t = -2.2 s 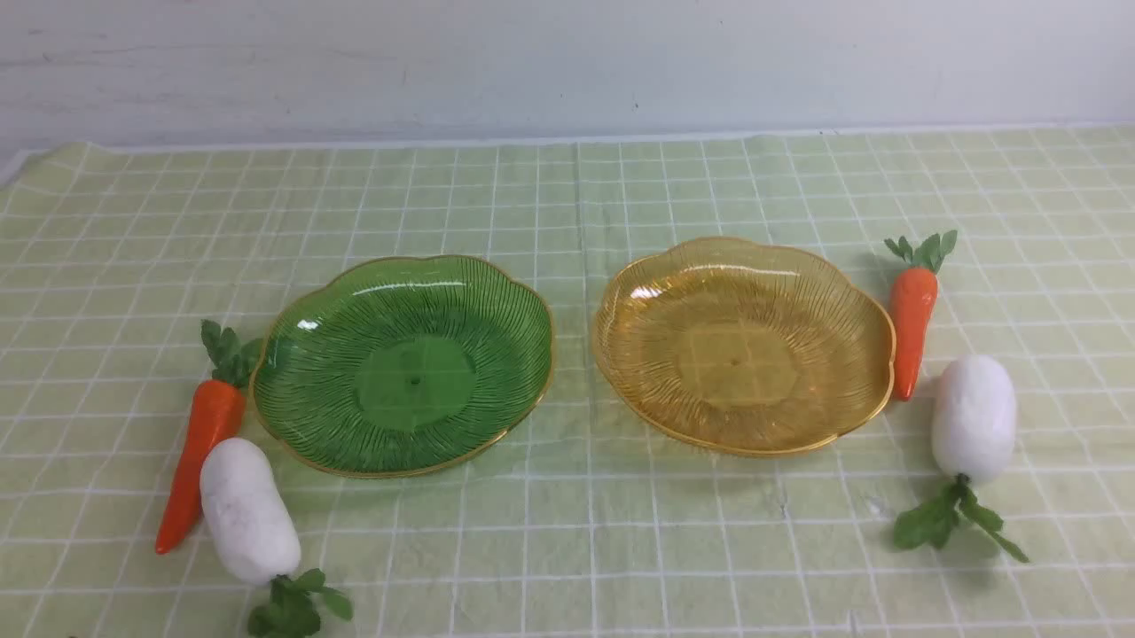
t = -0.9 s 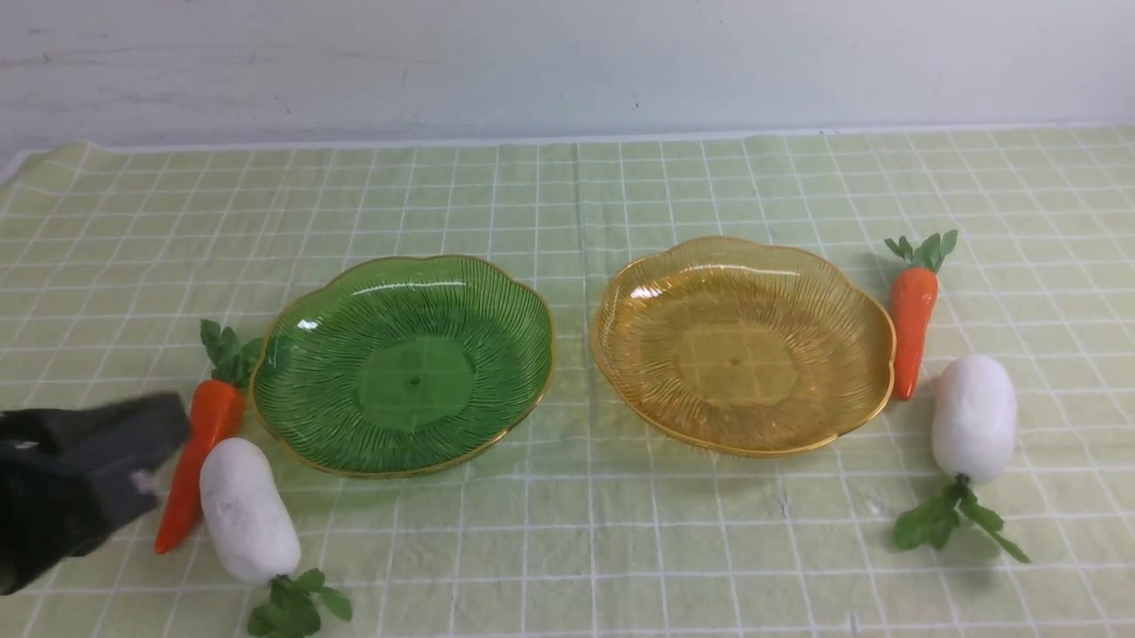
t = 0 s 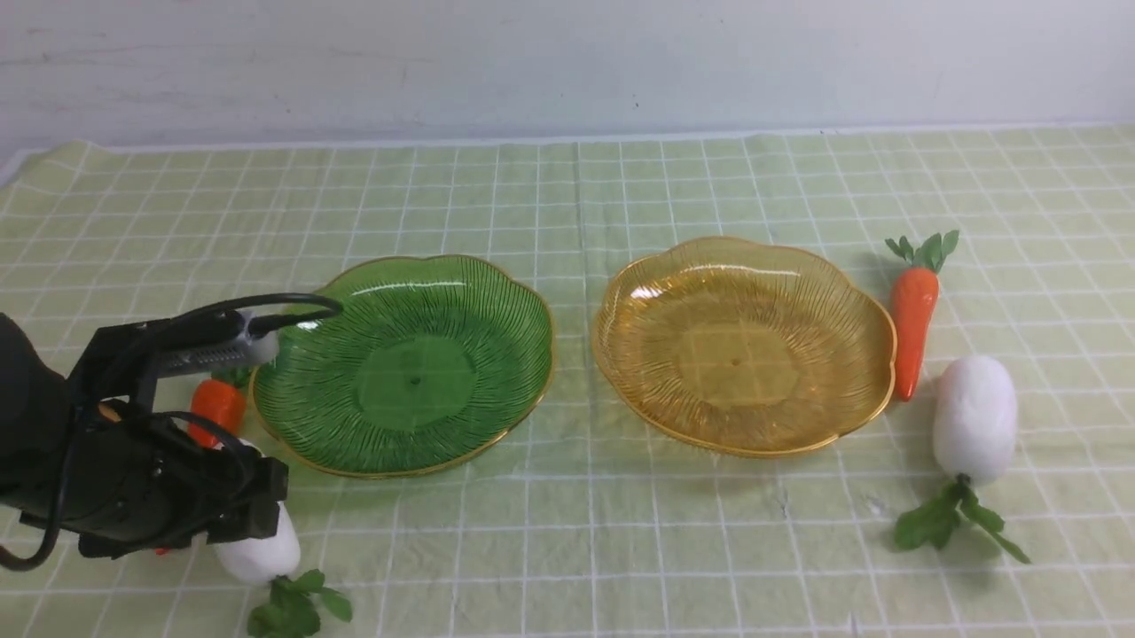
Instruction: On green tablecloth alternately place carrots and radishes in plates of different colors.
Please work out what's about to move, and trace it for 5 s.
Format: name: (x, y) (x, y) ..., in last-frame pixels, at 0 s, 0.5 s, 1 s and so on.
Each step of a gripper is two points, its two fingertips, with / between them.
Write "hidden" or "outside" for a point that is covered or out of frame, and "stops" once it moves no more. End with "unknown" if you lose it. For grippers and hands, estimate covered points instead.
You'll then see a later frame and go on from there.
white radish with green leaves: (264, 535) (250, 537) (232, 507) (284, 339) (351, 353) (408, 376) (407, 376) (372, 372) stops
white radish with green leaves: (968, 452) (968, 452) (968, 452) (976, 455) (954, 435) (690, 314) (474, 333) (456, 356) stops
orange carrot with green leaves: (207, 434) (207, 434) (207, 434) (207, 434) (207, 434) (207, 434) (207, 434) (207, 434) (373, 378) (539, 322) (704, 266)
robot's left gripper: (196, 527)/(273, 518) (214, 559)/(291, 543) (191, 552)/(260, 541) (271, 336)/(329, 338) (323, 358)/(372, 360) (310, 332)/(367, 331) (100, 390)/(100, 390) (112, 488)/(147, 481) (168, 494)/(206, 488) (258, 258)/(286, 255) (671, 324)/(696, 326)
robot's right gripper: outside (1051, 469)/(1051, 469) (1048, 401)/(1066, 402) (957, 380)/(1045, 384) (958, 400)/(1025, 404) (610, 233)/(666, 240) (409, 261)/(463, 270) (449, 274)/(514, 285) (694, 122)/(750, 118) (1031, 181)/(1039, 182) (904, 307)/(959, 320)

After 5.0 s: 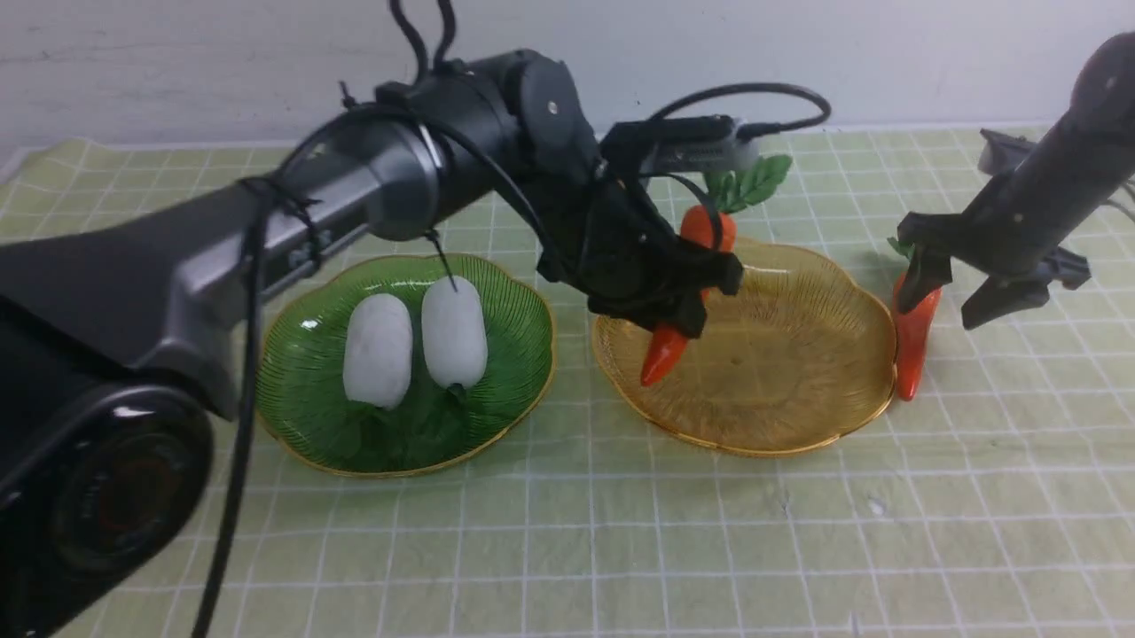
orange carrot with green leaves: (704, 266) (758, 337) (766, 353) stops
orange carrot with green leaves: (915, 312) (959, 303) (811, 233) (726, 284) (692, 335) stops
robot's left gripper: (671, 324)/(696, 326) (671, 352)/(732, 357) (586, 210)/(586, 210) (481, 189)/(481, 189) (351, 301)/(351, 301) (324, 374)/(324, 374) (303, 398)/(303, 398) (243, 423)/(243, 423) (164, 424)/(164, 424) outside outside
robot's right gripper: (904, 307)/(959, 320) (920, 331)/(951, 336) (818, 192)/(850, 201) (678, 296)/(744, 304) outside outside outside outside stops

